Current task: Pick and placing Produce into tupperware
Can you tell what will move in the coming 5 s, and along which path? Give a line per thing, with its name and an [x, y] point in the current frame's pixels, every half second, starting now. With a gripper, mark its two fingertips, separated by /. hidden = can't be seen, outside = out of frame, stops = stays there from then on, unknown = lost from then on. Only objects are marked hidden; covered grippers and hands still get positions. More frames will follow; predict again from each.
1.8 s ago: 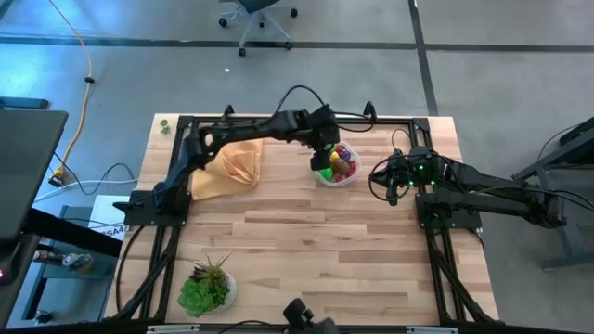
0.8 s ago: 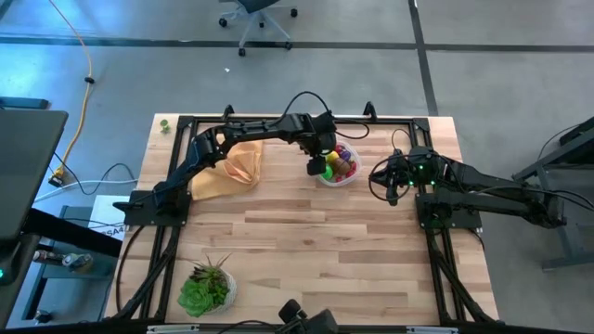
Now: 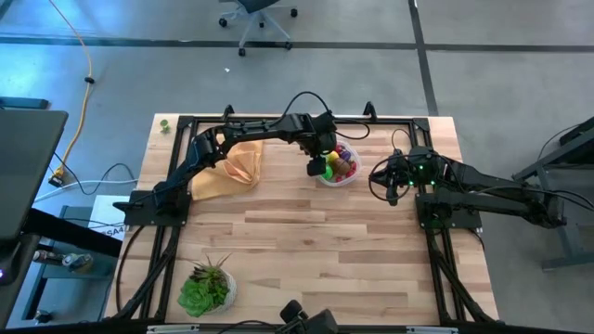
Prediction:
robot's left gripper: [322, 152]/[322, 164] [323, 149]/[324, 165] [328, 143]/[329, 159] [314, 139]/[314, 150] [304, 147]/[305, 150] [313, 172]/[313, 172] [303, 189]/[303, 189] [251, 183]/[251, 183] [221, 176]/[221, 176] [207, 167]/[207, 168] [204, 159]/[204, 159]

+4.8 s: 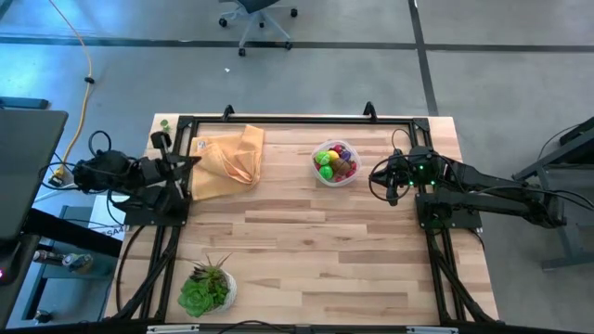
robot's left gripper: [203, 158]/[203, 158] [215, 172]/[215, 172] [229, 186]/[229, 186] [233, 193]/[233, 193] stops
robot's right gripper: [369, 179]/[369, 177] [369, 179]/[369, 177] [369, 179]/[369, 177] [369, 179]/[369, 177] [369, 179]/[369, 177] [369, 179]/[369, 177] [364, 167]/[364, 166] [409, 156]/[408, 155] [409, 159]/[409, 159] [384, 170]/[384, 170] [372, 179]/[372, 179]

